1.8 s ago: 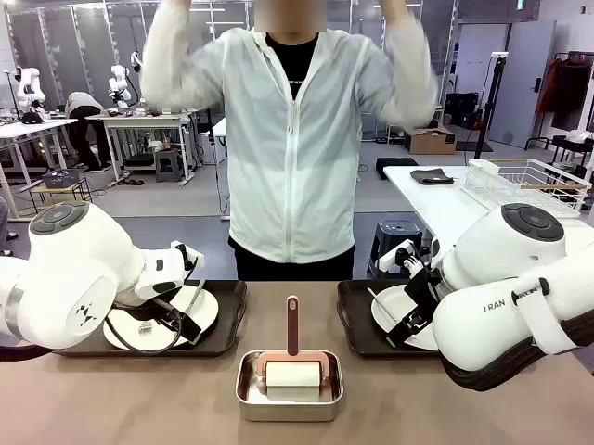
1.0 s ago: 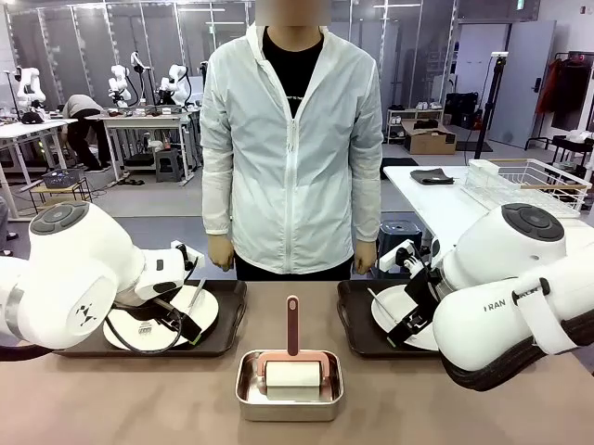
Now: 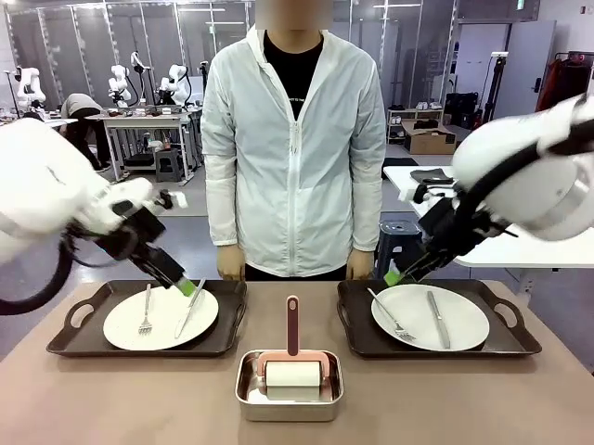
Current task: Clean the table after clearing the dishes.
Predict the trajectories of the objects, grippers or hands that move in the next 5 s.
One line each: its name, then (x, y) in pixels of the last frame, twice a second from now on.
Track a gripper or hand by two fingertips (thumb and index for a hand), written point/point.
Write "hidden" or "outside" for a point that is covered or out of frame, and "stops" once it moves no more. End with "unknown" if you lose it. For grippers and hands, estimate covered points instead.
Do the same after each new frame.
dark brown tray: (436, 318) (436, 318) (436, 318) (436, 318) (436, 318) (436, 318) (436, 318) (436, 318) (415, 302) (399, 275) (414, 233)
white plate: (430, 317) (430, 317) (430, 317) (430, 317) (430, 317) (430, 317) (430, 317) (430, 317) (413, 300) (400, 271) (414, 229)
silver fork: (392, 315) (392, 315) (392, 315) (392, 315) (392, 315) (392, 315) (392, 315) (392, 315) (381, 302) (379, 278) (405, 238)
silver knife: (439, 320) (439, 320) (439, 320) (439, 320) (439, 320) (439, 320) (439, 320) (439, 320) (422, 301) (406, 271) (416, 229)
hand on the left: (243, 274)/(239, 282) (247, 275)/(242, 282) (246, 275)/(242, 282) (246, 275)/(241, 282) (246, 275)/(241, 282) (246, 275)/(241, 282) (265, 273)/(260, 280) (334, 281)/(327, 296) (325, 281)/(321, 293) (327, 273)/(323, 280) (374, 242)/(368, 248)
hand on the right: (349, 275)/(354, 282) (346, 275)/(351, 282) (346, 275)/(350, 282) (345, 275)/(350, 282) (345, 275)/(350, 282) (345, 275)/(350, 282) (390, 272)/(399, 279) (472, 288)/(488, 286) (437, 268)/(450, 267) (401, 241)/(413, 240) (389, 209)/(399, 209)
robot's left gripper: (191, 295)/(173, 285) (119, 264)/(126, 279) (33, 241)/(52, 269) outside outside stops
robot's right gripper: (415, 279)/(390, 282) (441, 269)/(439, 245) (519, 259)/(529, 227) outside outside stops

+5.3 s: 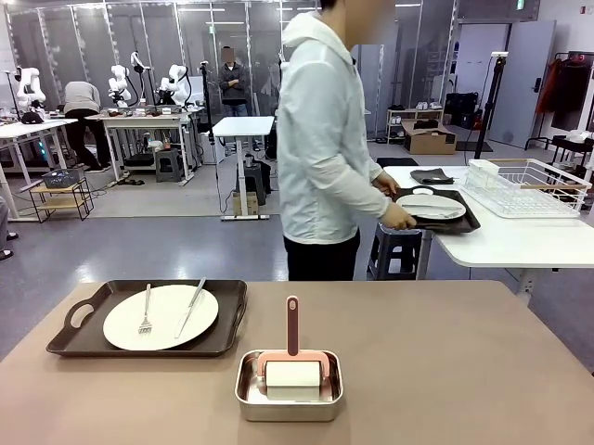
dark brown tray: (432, 209) (443, 201) stops
white plate: (430, 207) (439, 198) (444, 197) hidden hidden hidden (444, 197) stops
silver fork: (427, 215) (437, 204) (442, 202) hidden hidden hidden (442, 202) stops
silver knife: (432, 207) (440, 198) (445, 197) hidden hidden hidden hidden (445, 197) stops
hand on the left: (415, 222)/(408, 228) (434, 212)/(428, 218) (440, 210)/(434, 217) outside outside outside outside outside outside outside outside
robot's right gripper: outside outside (508, 225)/(514, 213) (396, 260)/(399, 278) (374, 290)/(377, 316) (374, 286)/(378, 311) (361, 289)/(364, 313) (324, 304)/(326, 324) (319, 308)/(323, 326) (305, 302)/(309, 319) (290, 309)/(294, 326)

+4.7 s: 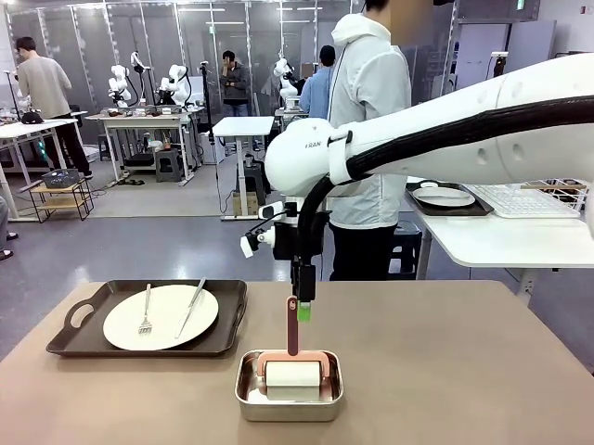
pink lint roller: (293, 353) (293, 353) (293, 353) (293, 353) (293, 352) (321, 336) (348, 319) (376, 302) (367, 303) (368, 309) (370, 319)
silver fork: (442, 202) (442, 202) (441, 201) (441, 200) (440, 199) hidden hidden hidden (445, 135) hidden hidden
silver knife: (445, 197) (445, 197) (445, 197) (445, 197) (445, 197) hidden hidden hidden (447, 133) hidden hidden
hand on the left: outside outside outside outside (433, 197)/(440, 200) (432, 180)/(437, 184) (431, 163)/(434, 169) (430, 146)/(432, 153) (442, 142)/(445, 149) (483, 133)/(487, 139) (473, 163)/(476, 171)
robot's right gripper: (299, 304)/(303, 321) (289, 314)/(293, 330) (292, 323)/(295, 335) (293, 330)/(294, 335) (294, 327)/(295, 331) (314, 271)/(311, 274) (404, 282)/(397, 281) (397, 281)/(391, 280) (390, 289)/(384, 284) (391, 299)/(386, 293) (390, 315)/(385, 309)

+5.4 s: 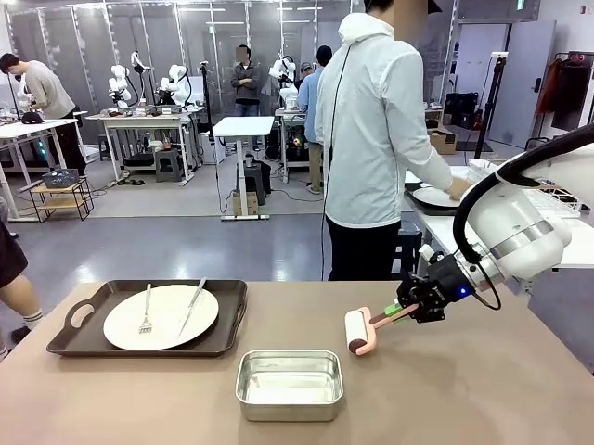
pink lint roller: (371, 327) (407, 327) (447, 326) (486, 325) (521, 317) (537, 292) (535, 295) (535, 294) (535, 291) (453, 280) (352, 267)
white plate: (444, 197) (444, 196) (440, 188) (437, 180) (436, 173) (446, 170) (466, 158) (488, 144) hidden hidden (557, 171)
hand on the left: (465, 188)/(467, 197) (449, 195)/(446, 204) (442, 183)/(440, 192) (435, 172)/(434, 180) (432, 163)/(432, 171) (444, 160)/(445, 169) (459, 151)/(460, 160) (489, 144)/(492, 152) (532, 148)/(537, 154) outside outside
robot's right gripper: (394, 319)/(389, 313) (435, 317)/(430, 312) (480, 307)/(473, 304) (521, 300)/(511, 300) (528, 297)/(519, 297) (553, 262)/(543, 263) (548, 273)/(538, 274) (548, 270)/(538, 271) (547, 268)/(537, 269) (484, 224)/(476, 229) (362, 245)/(358, 253)

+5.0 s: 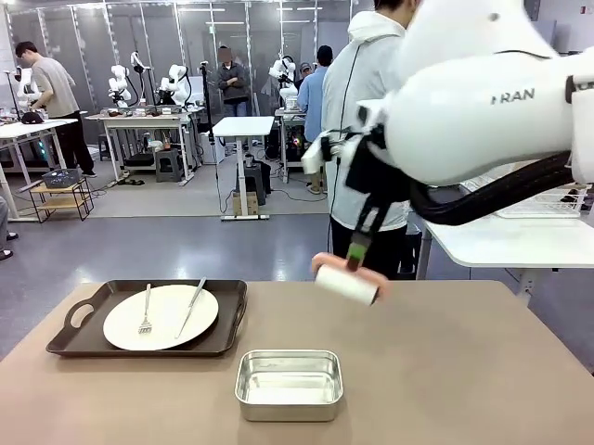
pink lint roller: (352, 267) (308, 317) (298, 325) (296, 336) (290, 343) (284, 348) stops
hand on the left: outside outside (383, 227)/(377, 235) outside outside outside outside (253, 248)/(247, 257) (258, 256)/(253, 264) (263, 264)/(259, 272) (262, 270)/(258, 277)
hand on the right: outside outside outside outside outside (369, 234)/(373, 236) (353, 236)/(356, 241) (342, 243)/(345, 249) (347, 255)/(350, 262) (351, 268)/(355, 275) (353, 273)/(357, 280)
robot's right gripper: (362, 245)/(358, 253) (303, 305)/(303, 315) (299, 303)/(298, 312) (297, 314)/(296, 323) (278, 325)/(277, 333) (281, 328)/(280, 335) (283, 334)/(283, 341) (285, 330)/(285, 340) (288, 308)/(289, 325) (288, 275)/(288, 302) (289, 274)/(289, 301)

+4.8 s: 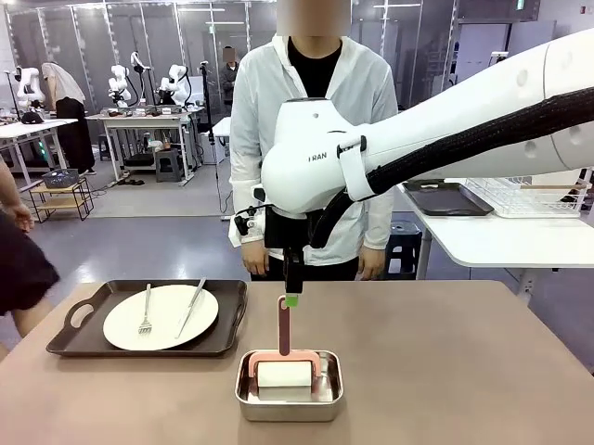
dark brown tray: (151, 318) (151, 318) (151, 318) (151, 318) (151, 318) (151, 318) (151, 318) (151, 318) (151, 318) (189, 305) (237, 288)
white plate: (161, 317) (161, 317) (161, 317) (161, 317) (161, 317) (161, 317) (161, 317) (161, 317) (161, 317) (196, 303) (240, 286)
silver fork: (147, 311) (147, 311) (147, 311) (147, 311) (147, 311) (147, 311) (147, 311) (147, 311) (147, 311) (180, 298) (223, 283)
silver knife: (189, 309) (189, 309) (189, 309) (189, 309) (189, 309) (189, 309) (189, 309) (189, 309) (189, 309) (217, 297) (253, 282)
hand on the left: (268, 269)/(264, 276) (253, 273)/(249, 279) (234, 273)/(229, 280) (234, 274)/(230, 281) (235, 274)/(231, 281) (236, 274)/(231, 281) (236, 274)/(231, 281) (188, 273)/(182, 280) (127, 277)/(112, 284) (144, 272)/(130, 280) (181, 265)/(169, 275)
hand on the right: (360, 273)/(363, 280) (343, 274)/(348, 281) (328, 275)/(332, 281) (327, 275)/(332, 281) (327, 275)/(332, 281) (328, 275)/(332, 281) (328, 275)/(332, 281) (308, 272)/(309, 280) (256, 279)/(263, 293) (268, 270)/(276, 282) (295, 256)/(305, 264)
robot's right gripper: (290, 277)/(290, 304) (289, 272)/(288, 299) (289, 273)/(288, 300) (286, 259)/(280, 280) (340, 235)/(334, 220) (441, 245)/(441, 214) (538, 256)/(541, 224) (580, 289)/(584, 255) stops

